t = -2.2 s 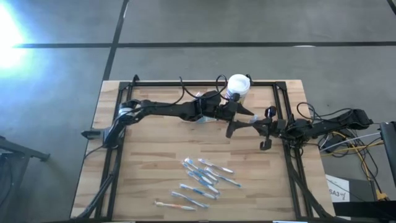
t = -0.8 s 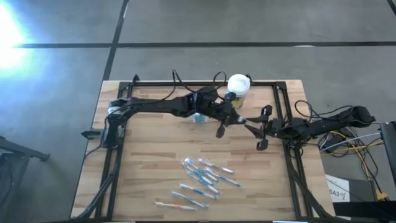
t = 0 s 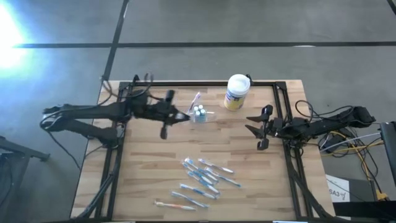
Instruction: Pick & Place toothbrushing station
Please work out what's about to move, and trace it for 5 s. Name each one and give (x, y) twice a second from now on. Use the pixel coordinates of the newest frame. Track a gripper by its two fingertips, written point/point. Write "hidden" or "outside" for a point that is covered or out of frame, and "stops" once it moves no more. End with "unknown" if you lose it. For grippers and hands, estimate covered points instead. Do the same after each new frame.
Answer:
blue and white toothbrush: (183, 118) (165, 120) (166, 112) (170, 108) (180, 108) (189, 109) (190, 111) (190, 112) (192, 114) stops
robot's left gripper: (189, 116)/(189, 116) (171, 115)/(171, 116) (163, 109)/(163, 110) (181, 100)/(181, 101) (193, 101)/(193, 102) (195, 105)/(195, 106) (195, 106)/(196, 107) (196, 107)/(197, 111) (194, 101)/(197, 110) (185, 102)/(186, 110) (170, 116)/(170, 116)
robot's right gripper: (246, 125)/(247, 118) (245, 125)/(246, 119) (245, 125)/(246, 119) (246, 124)/(246, 118) (245, 124)/(246, 119) (245, 122)/(246, 122) (245, 129)/(245, 124) (245, 133)/(245, 119) (245, 132)/(245, 120) (244, 127)/(244, 126) (245, 127)/(245, 127)

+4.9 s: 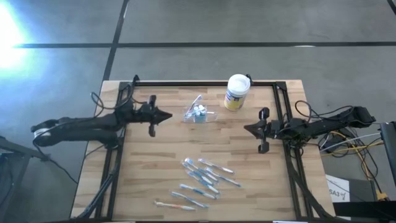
robot's left gripper: (172, 114)/(172, 115) (164, 121)/(164, 121) stops
robot's right gripper: (244, 127)/(244, 127) (244, 127)/(244, 127) (243, 131)/(243, 124) (243, 129)/(243, 126) (243, 130)/(243, 130) (239, 137)/(238, 130) (235, 144)/(236, 135) (228, 167)/(229, 157) (225, 173)/(226, 164) stops

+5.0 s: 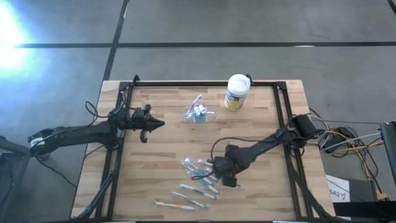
purple and white toothbrush: (216, 166) (215, 164) (215, 157) (212, 154) (219, 150) (226, 146) (225, 142) (226, 142) (224, 139) (221, 136) (220, 135)
robot's left gripper: (165, 123)/(164, 123) (165, 123)/(165, 123) (165, 123)/(165, 123) (165, 123)/(165, 123) (165, 123)/(165, 123) (168, 112)/(168, 113) (194, 128)/(194, 130) (216, 125)/(213, 136) (224, 130)/(221, 142) (224, 131)/(221, 142) (223, 135)/(222, 138)
robot's right gripper: (225, 172)/(226, 164) (226, 165)/(226, 164) (224, 160)/(224, 160) (227, 151)/(227, 151) (234, 139)/(234, 139) (237, 142)/(237, 142) (236, 139)/(236, 139) (237, 139)/(237, 139) (234, 135)/(234, 135) (230, 134)/(230, 133) (230, 134)/(230, 133)

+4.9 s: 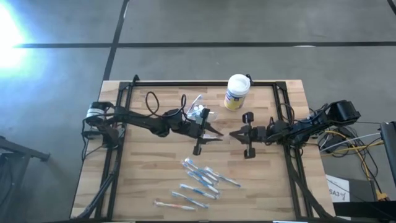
blue and white toothbrush: (192, 115) (192, 115) (192, 115) (192, 115) (192, 115) (192, 115) hidden hidden hidden hidden (191, 106)
purple and white toothbrush: (220, 136) (218, 132) (198, 125) (173, 125) (168, 126) (190, 121) hidden hidden hidden hidden (213, 111)
robot's left gripper: (223, 134)/(222, 139) (221, 132)/(221, 133) (201, 124)/(201, 126) (176, 123)/(176, 124) (171, 125)/(171, 126) (194, 120)/(194, 121) (222, 107)/(222, 108) (221, 106)/(221, 107) (219, 108)/(219, 109) (217, 105)/(219, 110) (214, 98)/(216, 106)
robot's right gripper: (230, 133)/(230, 133) (230, 134)/(230, 134) (232, 135)/(232, 133) (237, 132)/(237, 132) (241, 131)/(241, 131) (244, 129)/(244, 129) stops

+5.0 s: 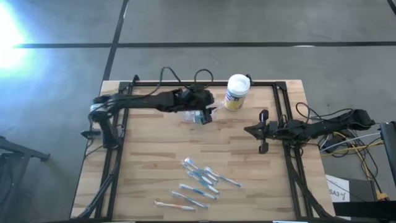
blue and white toothbrush: (223, 177) (223, 177) (223, 177) (223, 177) (223, 177) (223, 177) (223, 177) (223, 175) (223, 169) (223, 164) (223, 164)
robot's left gripper: (214, 98)/(216, 106) (186, 111)/(186, 118) (165, 130)/(165, 130) (160, 130)/(160, 130) stops
robot's right gripper: (244, 129)/(244, 129) (244, 129)/(244, 129) (244, 129)/(244, 129) (244, 129)/(244, 129) (243, 131)/(243, 131) (233, 146)/(233, 146) (223, 169)/(223, 166) (227, 179)/(227, 170) (229, 181)/(229, 172) (231, 165)/(232, 158) (225, 167)/(225, 159)

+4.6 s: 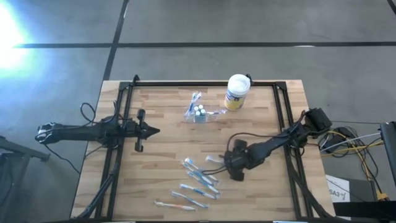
blue and white toothbrush: (223, 163) (223, 164) (222, 165) (223, 154) (230, 139) (248, 130) (251, 129) (244, 130) (226, 134) (215, 136) (213, 134)
robot's left gripper: (161, 132)/(161, 132) (161, 132)/(161, 132) (162, 132)/(162, 133) (162, 132)/(162, 133) (162, 132)/(162, 133) (162, 132)/(162, 133) (162, 132)/(162, 133) (161, 126)/(161, 127) (178, 122)/(178, 124) (202, 124)/(201, 132) (216, 131)/(214, 139)
robot's right gripper: (230, 165)/(231, 158) (224, 167)/(224, 160) (224, 167)/(224, 161) (225, 157)/(225, 157) (234, 140)/(234, 140) (248, 133)/(248, 133) (252, 131)/(252, 131) (248, 131)/(248, 130) (226, 138)/(226, 138) (214, 140)/(214, 140) (215, 136)/(215, 136)

